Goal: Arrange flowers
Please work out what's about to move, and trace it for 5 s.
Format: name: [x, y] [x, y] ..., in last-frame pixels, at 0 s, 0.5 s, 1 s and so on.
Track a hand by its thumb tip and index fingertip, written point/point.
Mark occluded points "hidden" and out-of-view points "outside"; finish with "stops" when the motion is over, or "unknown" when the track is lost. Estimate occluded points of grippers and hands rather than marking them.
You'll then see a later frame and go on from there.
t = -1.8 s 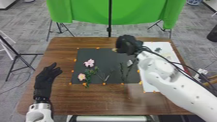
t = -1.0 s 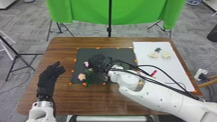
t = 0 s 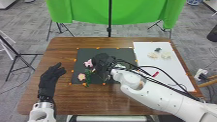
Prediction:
white flower with yellow centre: [153, 55] hidden hidden [153, 55] [144, 53] [117, 53] [110, 60] [103, 65] stops
right hand: [97, 70]/[94, 66] [119, 51]/[122, 45] [140, 45]/[146, 38] [149, 53]/[153, 49] [142, 54]/[142, 51] [118, 53]/[117, 49] [110, 61]/[111, 56] [105, 63]/[108, 58] [123, 50]/[128, 45] [157, 51]/[164, 45] [159, 59]/[160, 55]

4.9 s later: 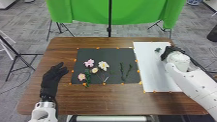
small dark blue-green flower: [158, 50] [158, 50] [158, 50] [158, 50] [158, 50] [158, 50] hidden [157, 51] [151, 56] [138, 65] [133, 70]
right hand: [161, 59]/[162, 55] [150, 59]/[150, 55] [138, 60]/[137, 55] [126, 60]/[125, 55] [127, 61]/[126, 56] [133, 58]/[133, 51] [147, 52]/[147, 45] [155, 54]/[157, 50] [149, 56]/[151, 53] [138, 65]/[140, 61] [133, 68]/[136, 63]

